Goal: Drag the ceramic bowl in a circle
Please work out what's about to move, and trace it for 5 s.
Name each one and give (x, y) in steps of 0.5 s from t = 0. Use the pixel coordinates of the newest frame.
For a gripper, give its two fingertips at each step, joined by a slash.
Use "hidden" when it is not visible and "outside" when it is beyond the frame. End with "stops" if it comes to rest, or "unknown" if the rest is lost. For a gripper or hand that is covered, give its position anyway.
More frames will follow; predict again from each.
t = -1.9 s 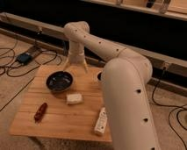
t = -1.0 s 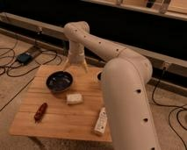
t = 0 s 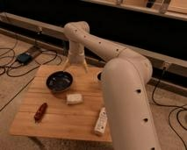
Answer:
black ceramic bowl: (60, 82) (60, 82) (60, 82) (59, 82) (59, 83) (58, 83) (57, 83) (56, 84) (60, 85) (63, 86) (57, 89)
robot's right gripper: (85, 76)/(65, 76) (84, 77)/(65, 76) (78, 82)/(58, 81) (75, 85)/(56, 85) (74, 88)/(56, 88) (75, 88)/(60, 88) (71, 89)/(66, 89) (70, 86)/(68, 86) (75, 84)/(73, 84) (78, 85)/(75, 86) (70, 90)/(67, 90)

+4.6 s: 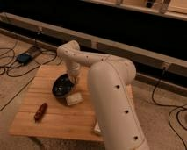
black ceramic bowl: (63, 86) (56, 89) (48, 93) (49, 90) (56, 84) (63, 80) (68, 83) (73, 86) (64, 95) (50, 98) (43, 95)
white sponge block: (74, 99) (74, 99) (73, 99) hidden hidden hidden hidden (74, 103) (74, 107) stops
dark red pepper: (41, 112) (39, 113) (37, 115) (36, 115) (36, 115) (36, 115) (36, 115) (36, 115) (36, 115) (36, 115) (34, 116)
robot's right gripper: (77, 86)/(74, 87) (68, 91)/(65, 91) (61, 91)/(58, 92) (57, 87)/(55, 87) (66, 81)/(63, 82) (78, 79)/(76, 79) (85, 79)/(83, 80) (85, 83)/(82, 84) (75, 89)/(72, 90) (62, 92)/(59, 93) (52, 89)/(49, 90)

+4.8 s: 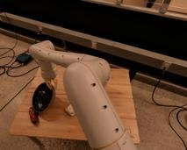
black ceramic bowl: (44, 98) (41, 90) (46, 83) (49, 80) (49, 80) (54, 80) (59, 81) (59, 83) stops
robot's right gripper: (55, 92)/(52, 93) (51, 85)/(48, 86) (59, 79)/(57, 80) (62, 78)/(59, 78) (62, 78)/(59, 78) (65, 77)/(62, 78) (71, 77)/(68, 77) (71, 79)/(68, 79) stops

